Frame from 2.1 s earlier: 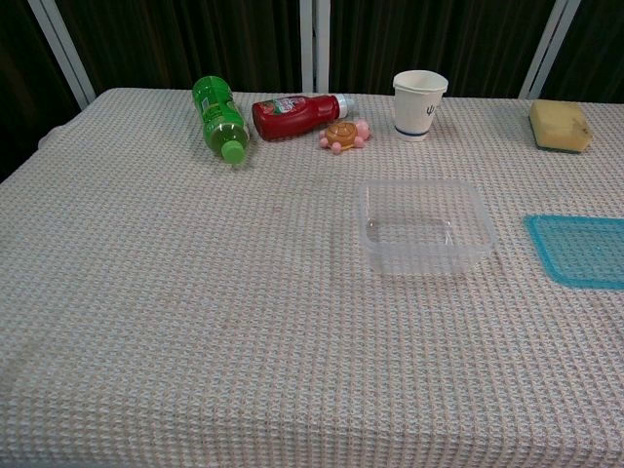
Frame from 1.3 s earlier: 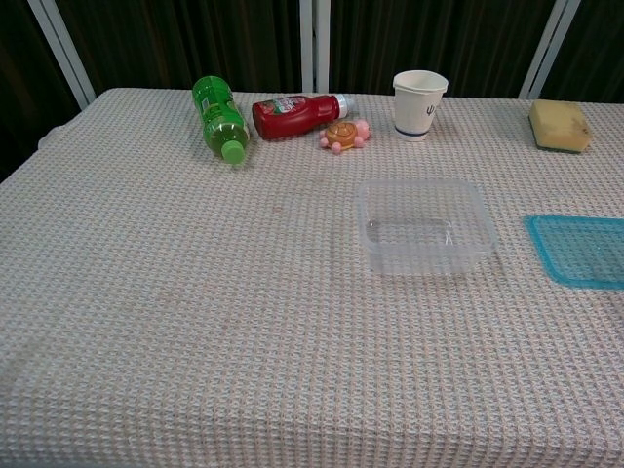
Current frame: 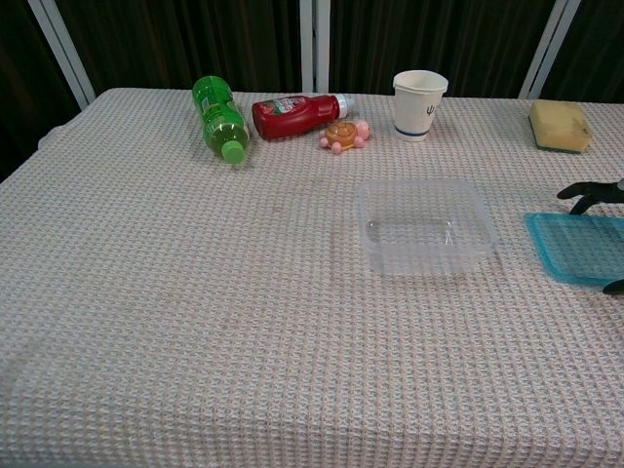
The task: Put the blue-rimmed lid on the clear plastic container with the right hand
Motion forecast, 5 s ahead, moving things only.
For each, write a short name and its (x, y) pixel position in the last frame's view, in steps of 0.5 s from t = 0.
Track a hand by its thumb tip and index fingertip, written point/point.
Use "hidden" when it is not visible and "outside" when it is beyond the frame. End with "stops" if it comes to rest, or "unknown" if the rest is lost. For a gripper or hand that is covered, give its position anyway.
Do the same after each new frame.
blue-rimmed lid: (600, 250) (582, 206) (445, 179) (438, 199) (424, 209) (423, 212) (428, 213) (423, 211) (419, 213) stops
right robot hand: (605, 291)/(559, 196) (591, 253)/(544, 149) (462, 225)/(396, 124) (445, 246)/(394, 145) (421, 254)/(385, 154) (416, 255)/(388, 156) (422, 256)/(394, 157) (417, 254)/(389, 157) (414, 258)/(384, 160) (422, 268)/(384, 166) (427, 264)/(386, 152)

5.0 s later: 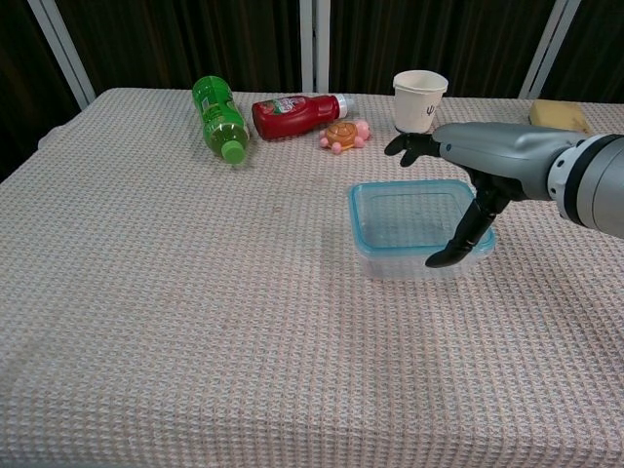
right robot hand: (427, 264)/(386, 152) (387, 202)/(391, 198) (384, 239)/(388, 235) (387, 249)/(391, 245) (385, 249)/(389, 245) (356, 205)/(360, 201) (337, 214)/(342, 210) (349, 220)/(353, 216) (371, 236)/(375, 232) (383, 265)/(388, 261) (384, 264)/(388, 260)

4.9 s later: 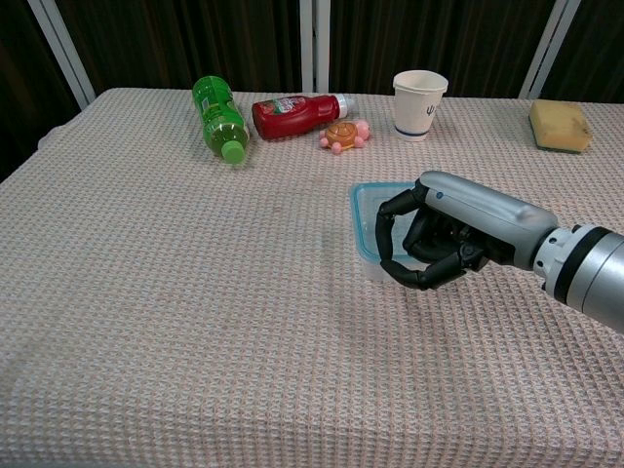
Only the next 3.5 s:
right robot hand: (382, 262)/(386, 258) (391, 272)/(395, 268) (391, 262)/(395, 258) (386, 216)/(390, 211) (351, 238)/(355, 234) (319, 264)/(323, 260) (349, 218)/(353, 214) outside

